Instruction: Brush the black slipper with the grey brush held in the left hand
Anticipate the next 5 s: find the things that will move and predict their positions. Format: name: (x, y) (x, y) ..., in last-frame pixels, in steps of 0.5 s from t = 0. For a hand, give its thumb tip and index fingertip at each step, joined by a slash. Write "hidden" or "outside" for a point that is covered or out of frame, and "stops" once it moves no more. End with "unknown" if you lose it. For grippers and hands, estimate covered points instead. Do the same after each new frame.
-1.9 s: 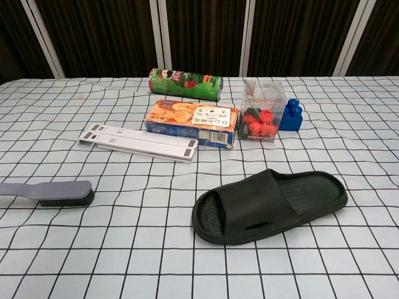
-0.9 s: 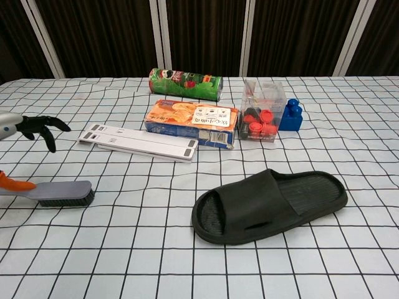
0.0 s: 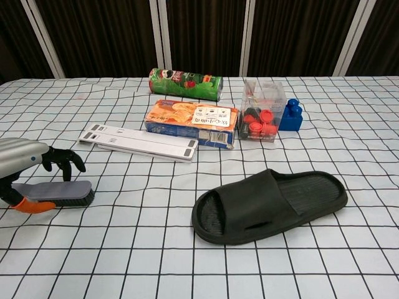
grey brush: (32, 192) (32, 194) (32, 197) (34, 195) (45, 190) (80, 180) (107, 151) (134, 145) (157, 166) (175, 172) (194, 170)
left robot hand: (55, 205)/(84, 171) (58, 202)/(84, 173) (60, 206)/(79, 183) (62, 201)/(79, 178) (74, 191)/(88, 167) (105, 174)/(119, 153) (134, 141)/(149, 126) (167, 136)/(180, 127) (194, 161)/(203, 151) (213, 168)/(219, 157) (231, 165)/(236, 154)
right robot hand: outside outside outside outside outside outside (376, 216)/(320, 179) (347, 241)/(294, 205) (327, 242)/(279, 205) (330, 233)/(283, 197) (324, 251)/(276, 216)

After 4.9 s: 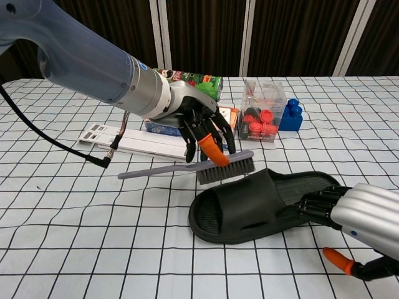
grey brush: (190, 169) (207, 176) (210, 179) (193, 177) (197, 176) (224, 175) (211, 181) (216, 181) (232, 177) (213, 181) (188, 170)
black slipper: (264, 206) (265, 207) (266, 207) (267, 207) (268, 207) (270, 207) (270, 207) (271, 207) (272, 207) (272, 207) (280, 197)
left robot hand: (228, 164)/(233, 153) (245, 171)/(249, 159) (248, 176)/(253, 164) (230, 178)/(237, 165) (234, 176)/(240, 163) (261, 174)/(265, 158) (247, 181)/(253, 163) (252, 180)/(256, 161) (268, 175)/(271, 155) (251, 180)/(254, 160) (226, 170)/(231, 150)
right robot hand: (324, 250)/(276, 215) (323, 254)/(276, 218) (322, 257)/(275, 221) (321, 258)/(274, 222) (321, 260)/(275, 224) (324, 262)/(276, 226) (325, 262)/(277, 226) (326, 263)/(278, 226) (327, 264)/(279, 227) (328, 265)/(279, 228) (341, 245)/(294, 202)

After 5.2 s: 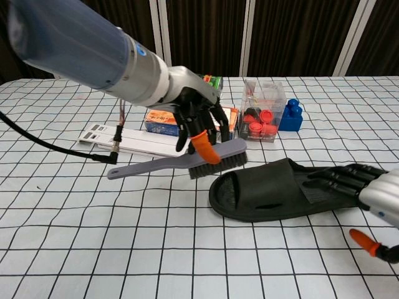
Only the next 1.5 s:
grey brush: (181, 162) (82, 170) (80, 190) (76, 205)
left robot hand: (219, 162)/(226, 141) (114, 180)/(135, 159) (109, 206)/(131, 185) (102, 221)/(143, 184)
right robot hand: (350, 232)/(303, 184) (398, 184)/(378, 129) (398, 191)/(377, 137) (398, 197)/(376, 142)

